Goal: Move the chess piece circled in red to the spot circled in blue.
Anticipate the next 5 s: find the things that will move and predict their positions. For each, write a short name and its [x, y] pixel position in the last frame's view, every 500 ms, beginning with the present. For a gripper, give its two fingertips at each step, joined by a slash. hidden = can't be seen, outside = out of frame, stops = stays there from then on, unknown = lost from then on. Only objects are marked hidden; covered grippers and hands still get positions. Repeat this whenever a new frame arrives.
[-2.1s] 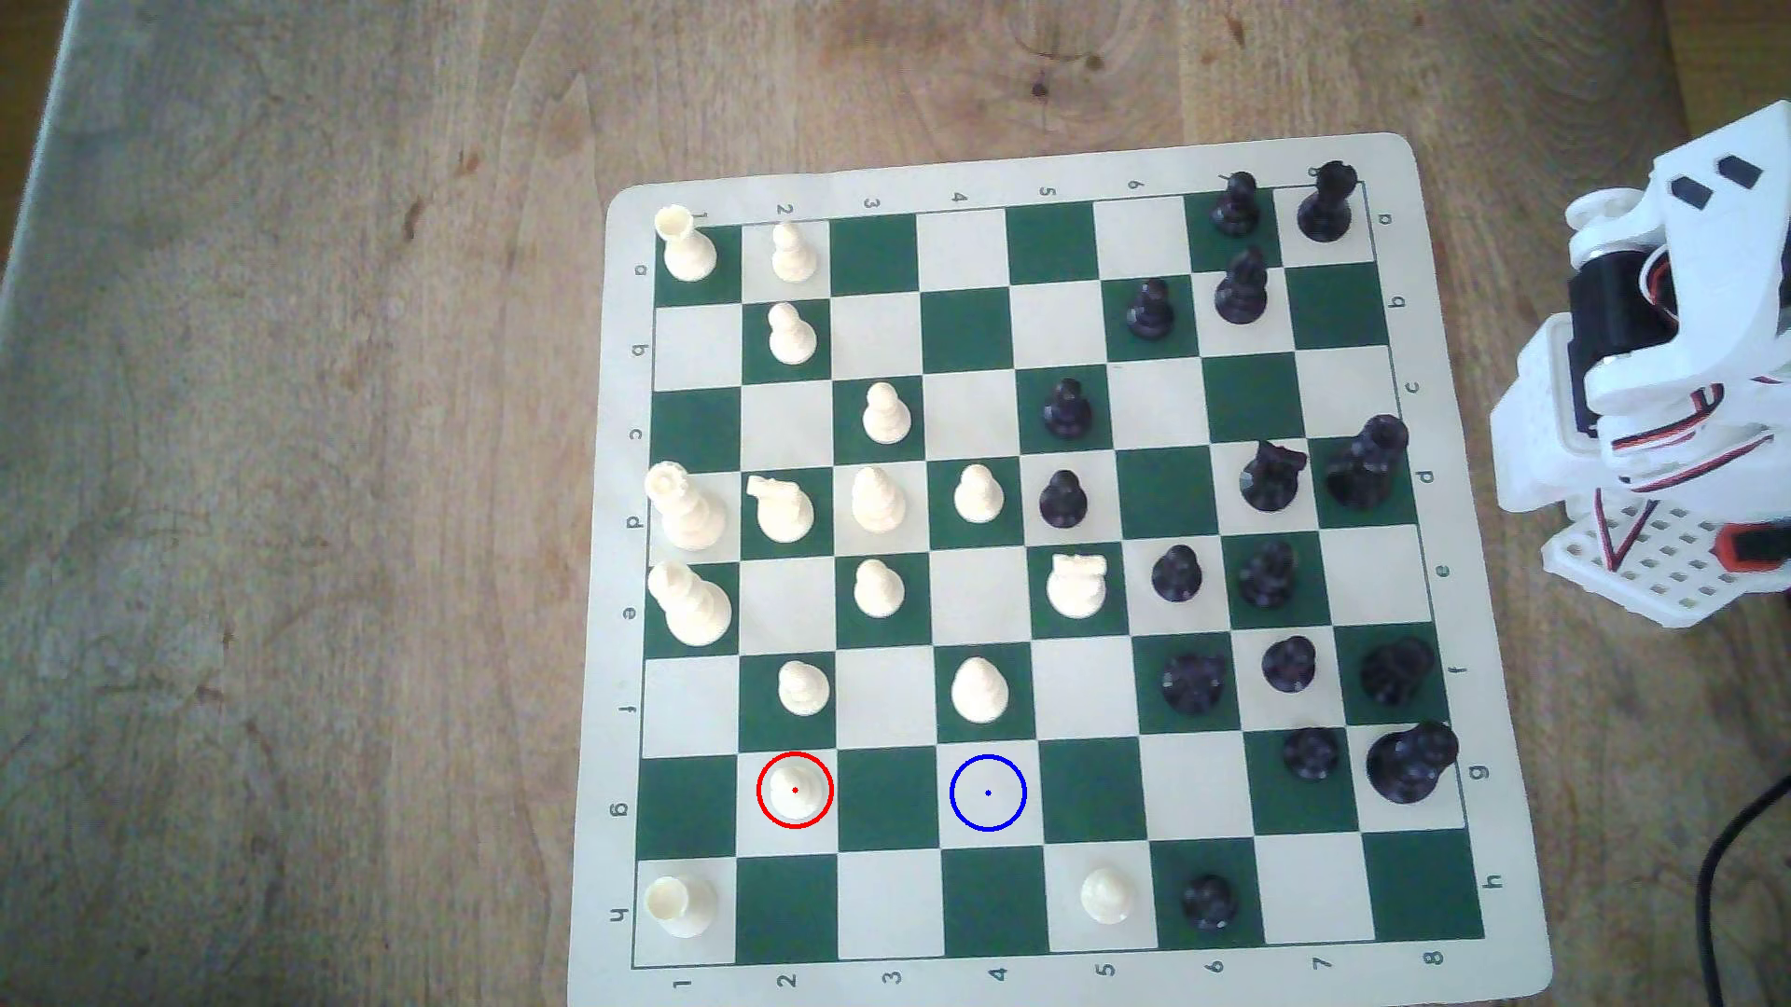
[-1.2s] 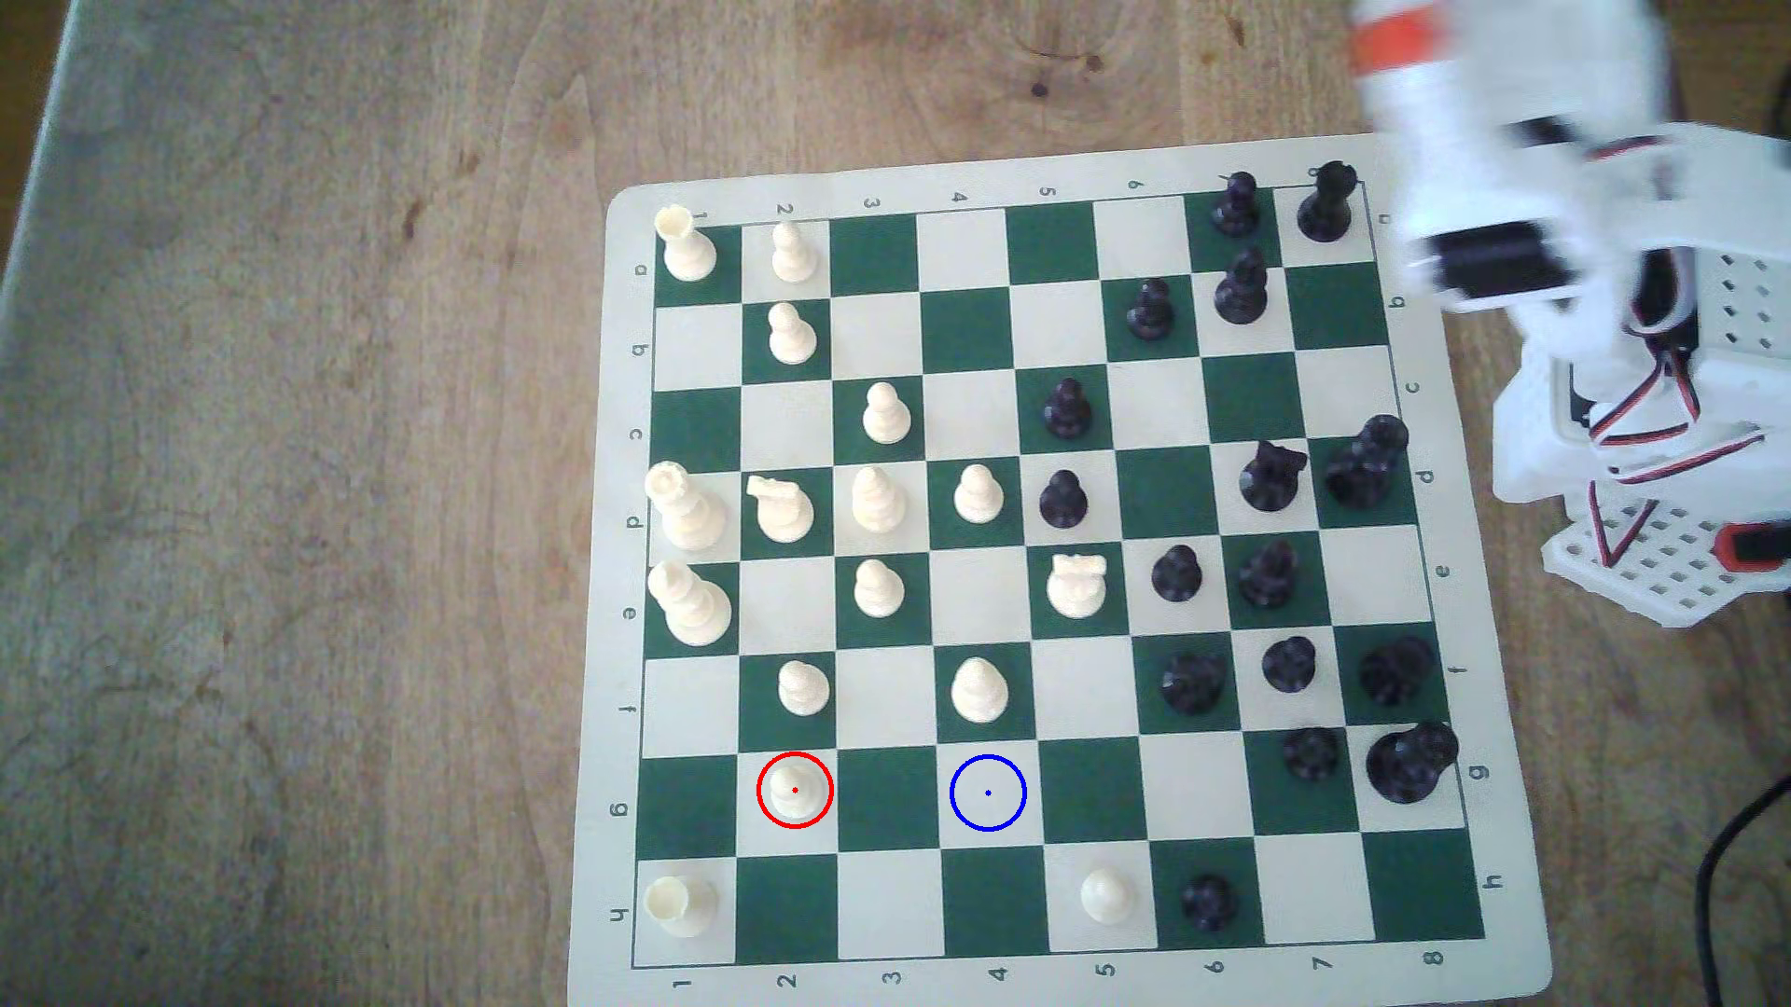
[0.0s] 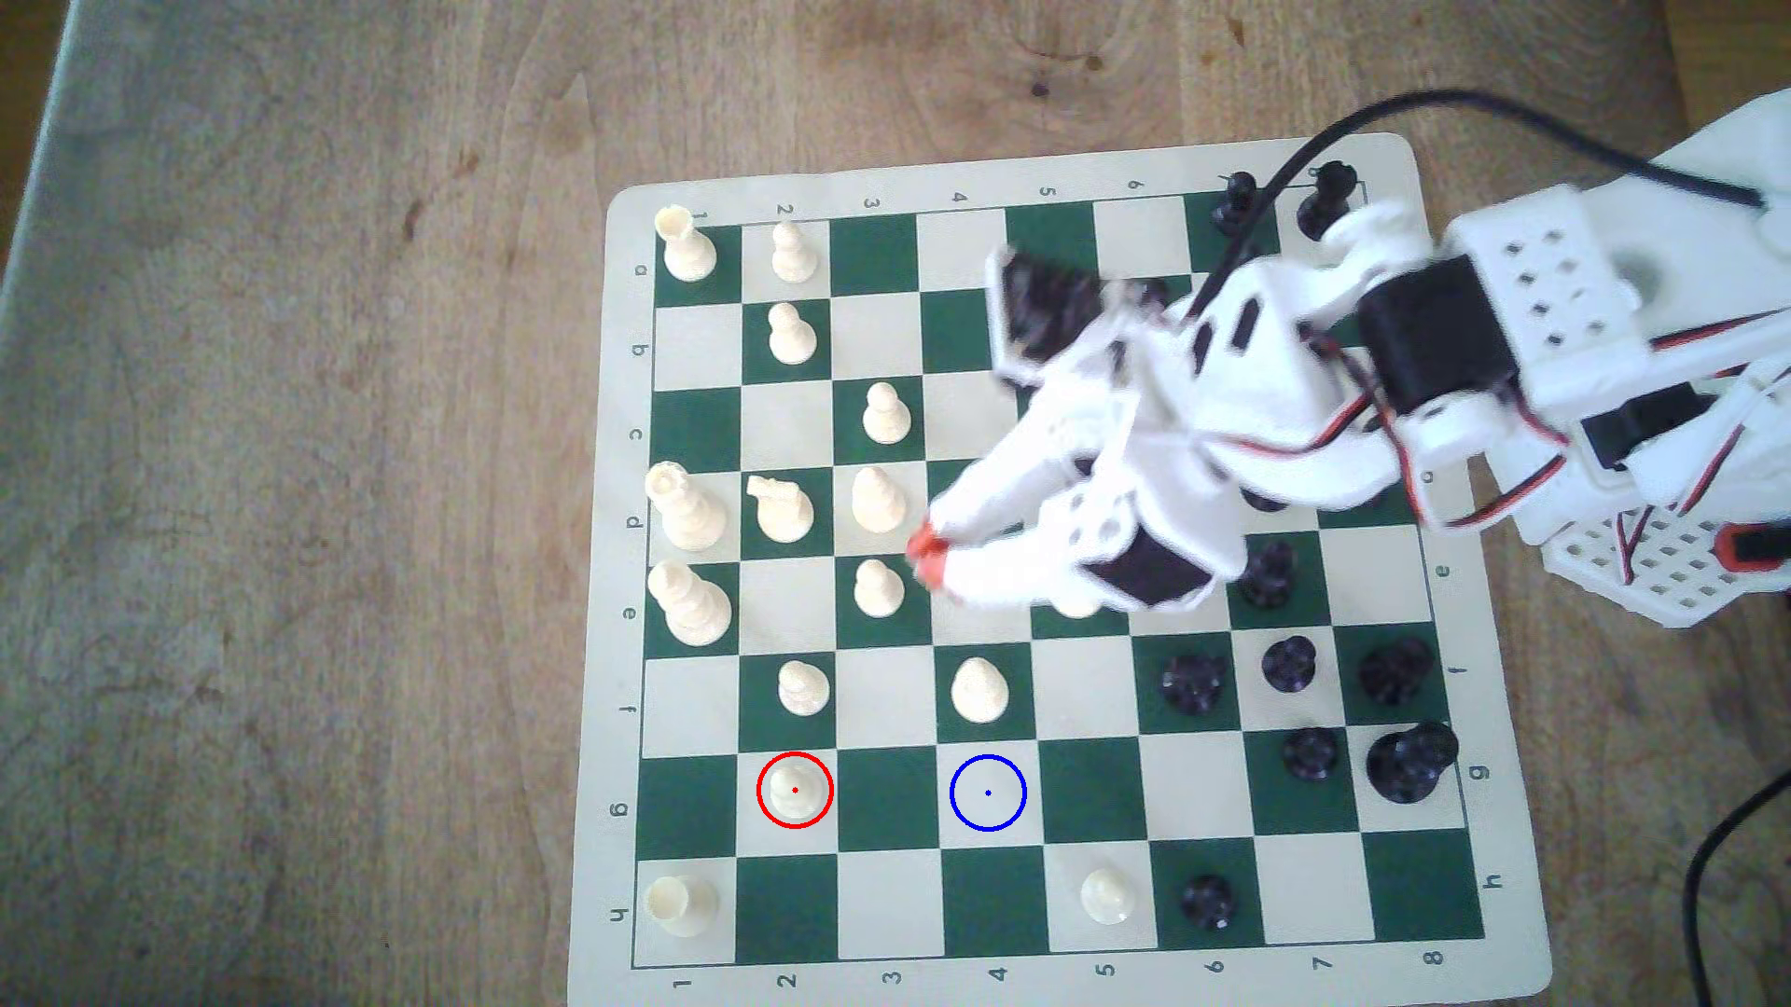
white pawn: [795, 792] [795, 792] [795, 792] [795, 792] [795, 792] [795, 792] [792, 780] [793, 780] [819, 783] [929, 801] [976, 785]
gripper: [910, 563]/[910, 564] [851, 681]/[852, 684] [816, 732]/[820, 767] [801, 753]/[805, 798] [783, 765]/[789, 816] [778, 769]/[783, 816] [768, 772]/[771, 805] [781, 771]/[782, 788] [797, 784]/[801, 802] [917, 798]/[923, 815] [949, 784]/[955, 801]

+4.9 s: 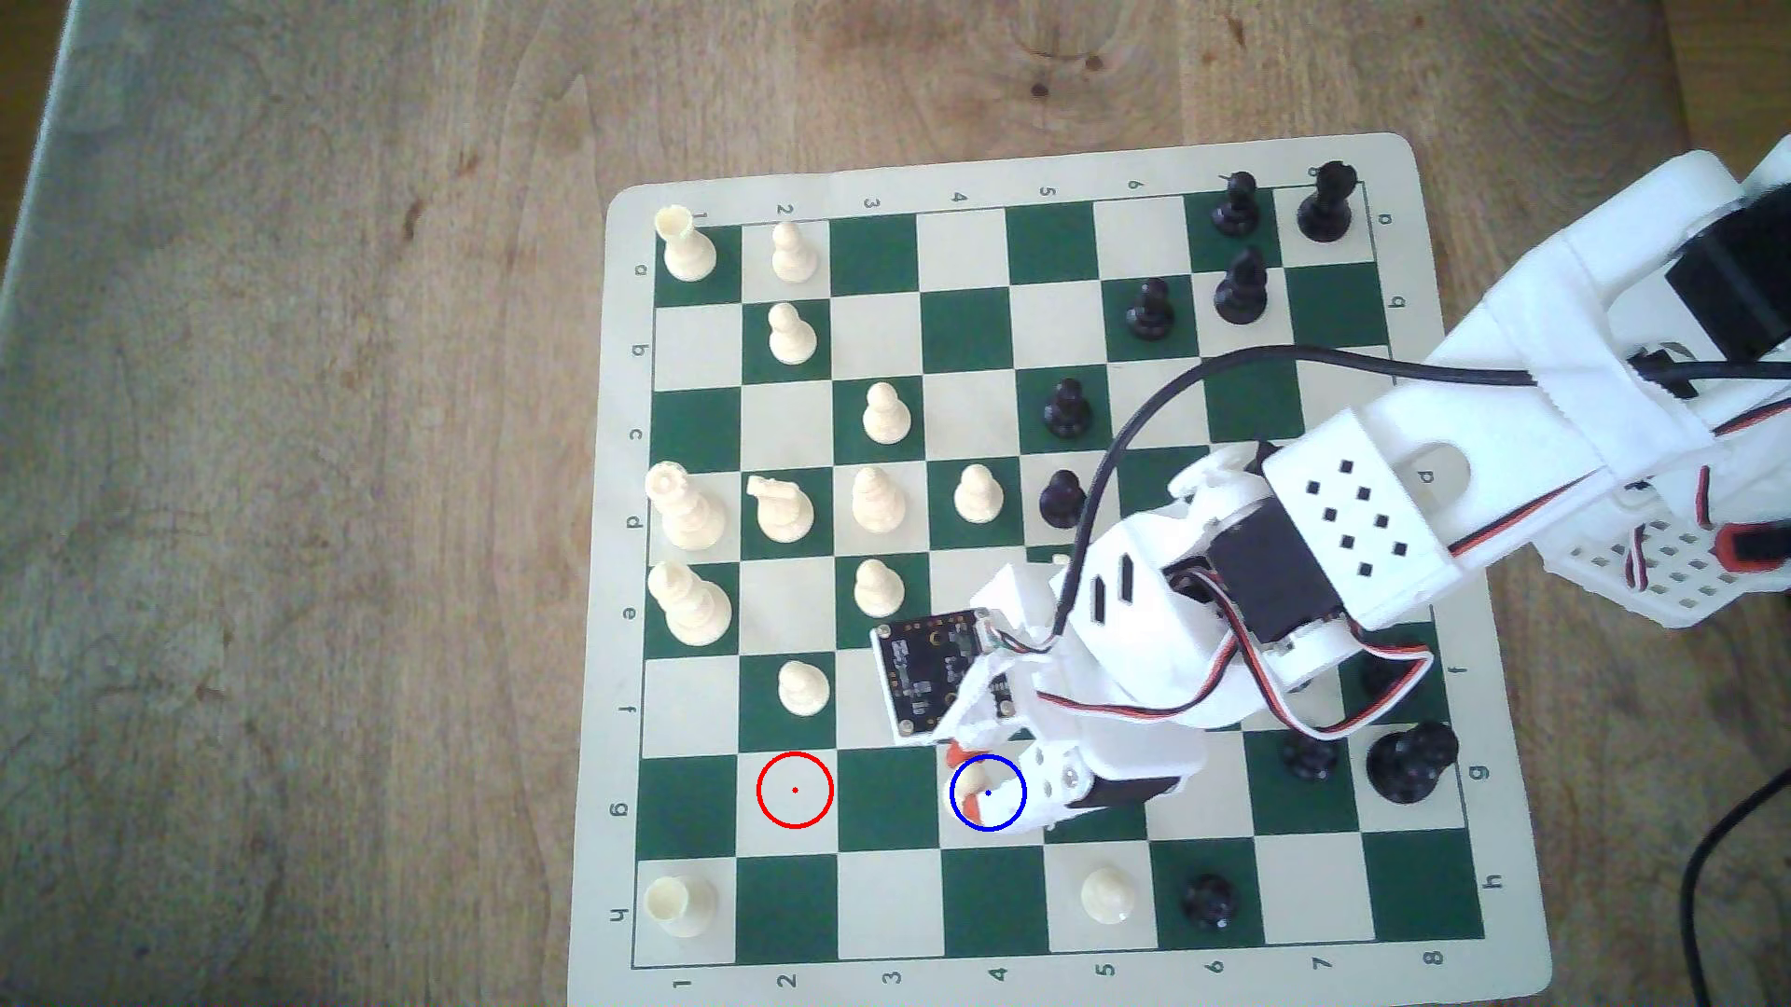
gripper: [948, 784]/[954, 801] [949, 784]/[955, 801] [973, 801]/[980, 818] [976, 790]/[983, 807] [971, 785]/[978, 802] [985, 779]/[992, 796] [959, 789]/[966, 806] [955, 776]/[962, 792] [972, 782]/[980, 802] [975, 763]/[1000, 826] [1060, 400]/[1060, 402]

